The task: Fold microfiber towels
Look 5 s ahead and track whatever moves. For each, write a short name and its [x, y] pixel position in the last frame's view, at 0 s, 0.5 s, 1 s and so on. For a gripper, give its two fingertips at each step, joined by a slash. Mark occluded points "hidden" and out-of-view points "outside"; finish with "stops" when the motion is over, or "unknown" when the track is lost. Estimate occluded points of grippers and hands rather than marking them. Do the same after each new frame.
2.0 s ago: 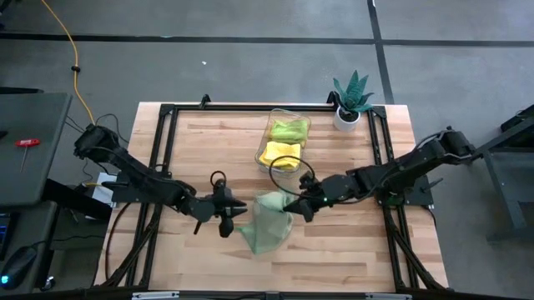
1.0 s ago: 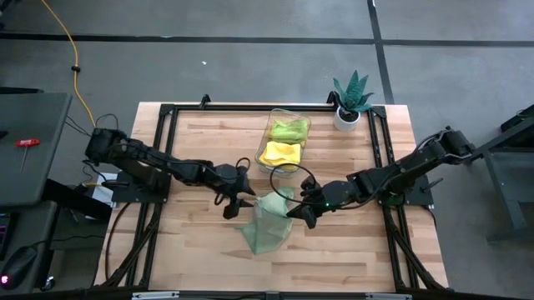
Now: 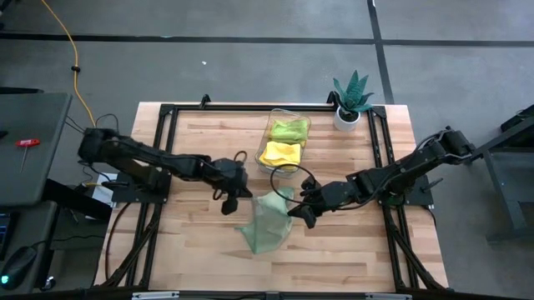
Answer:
mint green microfiber towel: [270, 221] [257, 210] [249, 202] [245, 203] [241, 206] [239, 207] [238, 207] [243, 195] [254, 177] [263, 166] [263, 187]
robot's left gripper: [253, 197]/[252, 197] [232, 190]/[232, 190] [217, 196]/[217, 196] [199, 226]/[199, 226] [196, 231]/[196, 231] [197, 232]/[197, 232] [196, 233]/[196, 233] [195, 222]/[195, 222] [199, 162]/[199, 162] [205, 150]/[205, 150] [206, 211]/[206, 211]
robot's right gripper: [288, 215]/[288, 215] [284, 205]/[285, 204] [261, 218]/[264, 214] [278, 212]/[282, 204] [275, 198]/[280, 190] [271, 196]/[275, 189] [270, 192]/[271, 192] [281, 188]/[281, 187] [320, 172]/[320, 172] [328, 165]/[328, 165] [323, 225]/[323, 225]

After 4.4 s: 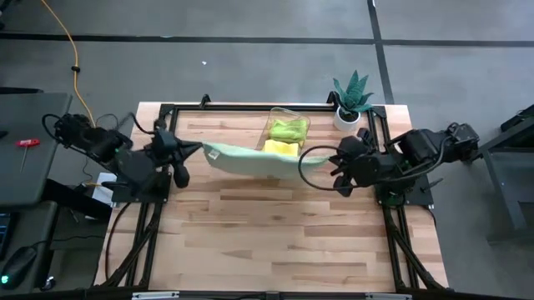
mint green microfiber towel: [263, 162] [263, 183] [263, 204] [263, 214] [263, 208] [266, 206] stops
robot's left gripper: [202, 143]/[202, 143] [209, 199]/[209, 199] [203, 249]/[203, 249] [204, 222]/[204, 222] [206, 199]/[206, 199] [209, 189]/[209, 189] [210, 183]/[210, 183] [210, 184]/[210, 184] [219, 199]/[219, 199] [225, 208]/[225, 208] [220, 224]/[220, 224]
robot's right gripper: [330, 160]/[330, 160] [322, 212]/[322, 212] [319, 266]/[319, 266] [321, 225]/[321, 225] [315, 198]/[315, 198] [314, 198]/[314, 198] [313, 192]/[313, 192] [317, 184]/[324, 177] [327, 199]/[337, 194] [313, 204]/[321, 202] [308, 210]/[315, 207]

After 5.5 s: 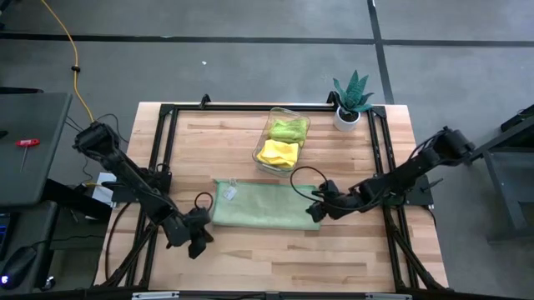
mint green microfiber towel: [267, 205] [267, 205] [267, 205] [266, 206] [264, 208] [264, 208] [265, 211] [262, 225] [261, 227] [263, 223] [264, 222]
robot's left gripper: [212, 240]/[212, 240] [218, 226]/[218, 226] [219, 218]/[217, 226] [215, 223]/[213, 230] [214, 226]/[214, 226] [214, 226]/[214, 226] [214, 225]/[214, 226] [210, 242]/[210, 242] [213, 232]/[213, 232] [214, 220]/[214, 220] [215, 218]/[215, 218]
robot's right gripper: [306, 211]/[314, 208] [305, 213]/[311, 208] [306, 213]/[311, 208] [306, 219]/[310, 214] [309, 232]/[310, 220] [314, 234]/[314, 222] [316, 233]/[316, 230] [320, 244]/[320, 244] [322, 232]/[322, 232] [317, 217]/[317, 217] [316, 216]/[316, 216]

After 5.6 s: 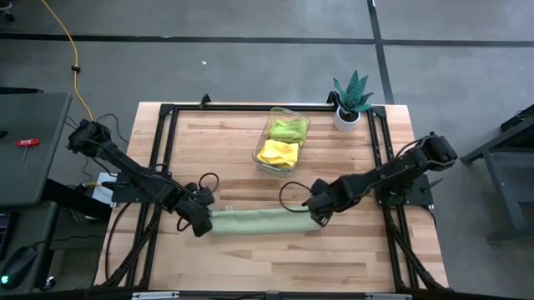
mint green microfiber towel: [265, 221] [265, 221] [265, 221] [265, 221] [265, 220] [265, 220] [276, 219] [286, 219] [297, 218] [288, 220] [280, 221]
robot's left gripper: [208, 211]/[210, 216] [203, 219]/[207, 225] [197, 223]/[198, 223] [200, 227]/[200, 227] [206, 226]/[206, 226] [207, 224]/[207, 224] [209, 225]/[209, 225] [221, 218]/[221, 218] [244, 227]/[244, 227] [253, 233]/[253, 233] [254, 232]/[254, 232]
robot's right gripper: [321, 209]/[328, 200] [338, 220]/[346, 214] [323, 219]/[330, 216] [311, 222]/[319, 220] [309, 219]/[316, 219] [312, 217]/[316, 218] [334, 217]/[334, 217] [351, 210]/[351, 210] [335, 213]/[335, 213] [307, 224]/[307, 224] [279, 222]/[279, 222]

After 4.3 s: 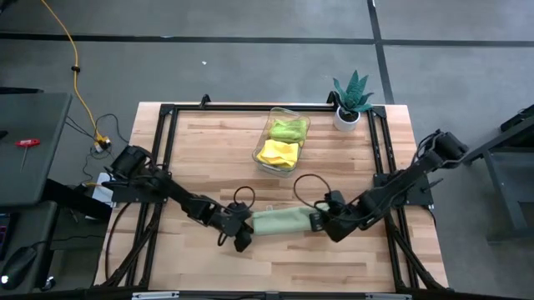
mint green microfiber towel: [292, 219] [282, 221] [278, 221] stops
robot's left gripper: [252, 232]/[252, 232] [254, 232]/[254, 232] [254, 232]/[254, 232] [254, 231]/[254, 231] [254, 231]/[254, 231] [249, 230]/[249, 230] [245, 215]/[245, 215] [247, 213]/[247, 213] [245, 210]/[245, 210] [245, 205]/[245, 205] [234, 179]/[234, 179]
robot's right gripper: [319, 221]/[319, 221] [288, 222]/[288, 222] [269, 223]/[269, 223] [266, 224]/[266, 224] [260, 220]/[266, 221] [279, 215]/[286, 209] [287, 232]/[290, 220] [282, 236]/[279, 223] [283, 237]/[280, 225] [285, 233]/[284, 228] [287, 228]/[287, 228]

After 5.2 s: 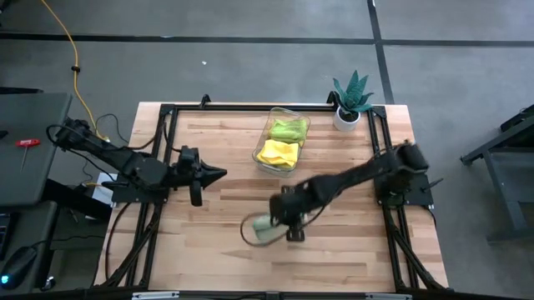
mint green microfiber towel: [275, 225] [279, 137] [279, 115] [279, 109] [279, 103] [288, 117] [297, 129] [303, 136] stops
clear container: [281, 141] [281, 141] [281, 141] [281, 141] [281, 141] [285, 142] [289, 144] [294, 146] stops
folded lime green towel: [288, 131] [288, 131] [288, 131] [288, 131] [288, 131] [292, 134] [296, 137] [300, 140] hidden hidden hidden
robot's left gripper: [228, 173]/[228, 173] [225, 179]/[225, 179] [224, 180]/[224, 180] [224, 178]/[224, 178] [224, 180]/[224, 180] [224, 180]/[224, 180] [227, 185]/[227, 185] stops
robot's right gripper: [283, 223]/[283, 223] [283, 149]/[283, 149] [294, 102]/[294, 102] [284, 120]/[284, 120] [279, 97]/[279, 97] [294, 122]/[294, 122] [300, 127]/[300, 127] [300, 141]/[300, 141] [299, 148]/[299, 148] [294, 142]/[301, 133] [288, 153]/[294, 143]

